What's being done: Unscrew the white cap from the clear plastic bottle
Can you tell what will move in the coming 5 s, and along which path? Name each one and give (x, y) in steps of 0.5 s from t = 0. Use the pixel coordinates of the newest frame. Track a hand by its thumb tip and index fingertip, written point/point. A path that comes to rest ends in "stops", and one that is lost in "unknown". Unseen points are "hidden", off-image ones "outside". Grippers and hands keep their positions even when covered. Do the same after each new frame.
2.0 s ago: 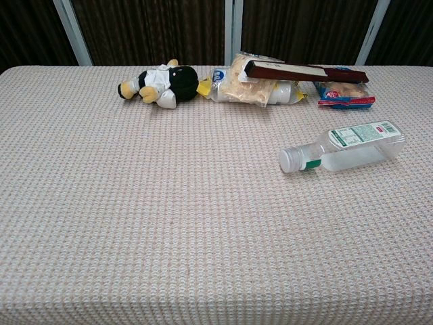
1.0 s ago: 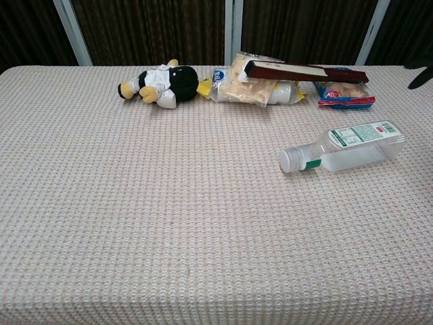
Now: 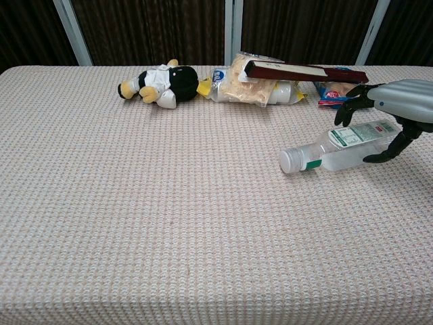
clear plastic bottle: (347, 148) (338, 144) (280, 114) (211, 85) (195, 90) (187, 88) (183, 87) (182, 89) (180, 89) (175, 90) (179, 91)
white bottle cap: (290, 161) (280, 157) (219, 91) (139, 36) (120, 41) (110, 37) (106, 35) (106, 36) (102, 36) (97, 37) (99, 35)
left robot hand: outside outside outside (20, 56)/(17, 0) (76, 60)/(76, 0) (93, 64)/(103, 0) (100, 56)/(112, 0) (99, 45)/(112, 0) (94, 47)/(108, 0) (92, 43)/(107, 0) (87, 53)/(103, 0)
right robot hand: (363, 160)/(336, 125) (352, 159)/(334, 131) (298, 133)/(292, 111) (230, 113)/(221, 81) (215, 117)/(206, 85) (208, 116)/(200, 84) (205, 117)/(198, 84) (202, 119)/(194, 87) (201, 119)/(192, 88) (197, 121)/(187, 90) (203, 123)/(191, 91)

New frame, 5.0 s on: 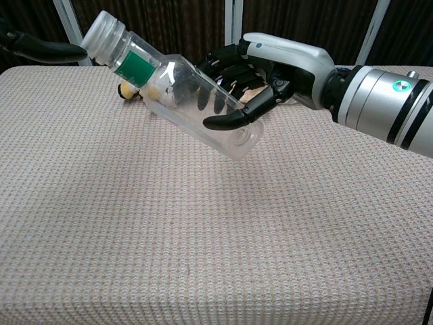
clear plastic bottle: (179, 91) (177, 94) (181, 94) (179, 95) (188, 95) (186, 95) (184, 95) (183, 95) (183, 97) (185, 97) (222, 102)
white bottle cap: (99, 35) (100, 37) (104, 36) (103, 38) (110, 43) (108, 43) (105, 42) (104, 41) (101, 43) (97, 37) (76, 72)
left robot hand: (87, 53)/(103, 0) (92, 47)/(108, 0) (90, 51)/(106, 0) (91, 46)/(107, 0) (75, 64)/(101, 0) (78, 64)/(118, 8) (87, 60)/(126, 12) (91, 62)/(127, 28) (91, 62)/(120, 29) (88, 54)/(116, 21) (63, 82)/(89, 48)
right robot hand: (203, 123)/(191, 91) (199, 125)/(188, 94) (204, 126)/(192, 95) (201, 126)/(190, 95) (210, 127)/(198, 95) (207, 126)/(196, 95) (205, 126)/(194, 95) (205, 126)/(194, 95) (205, 128)/(194, 97) (207, 127)/(196, 97) (241, 127)/(230, 100)

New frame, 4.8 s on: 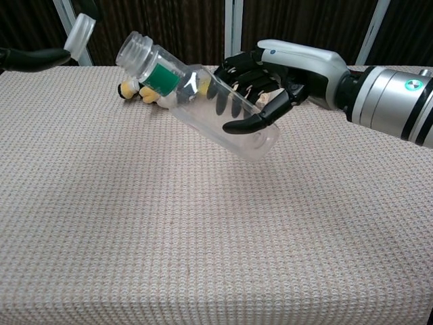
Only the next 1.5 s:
clear plastic bottle: (202, 99) (251, 106) (267, 119) (257, 138)
white bottle cap: (80, 37) (71, 125) (72, 161) (75, 162)
left robot hand: (71, 54)/(97, 20) (51, 123)/(78, 91) (24, 129)/(50, 82) outside
right robot hand: (223, 127)/(210, 98) (268, 126)/(260, 103) (279, 136)/(271, 110) (290, 132)/(274, 91)

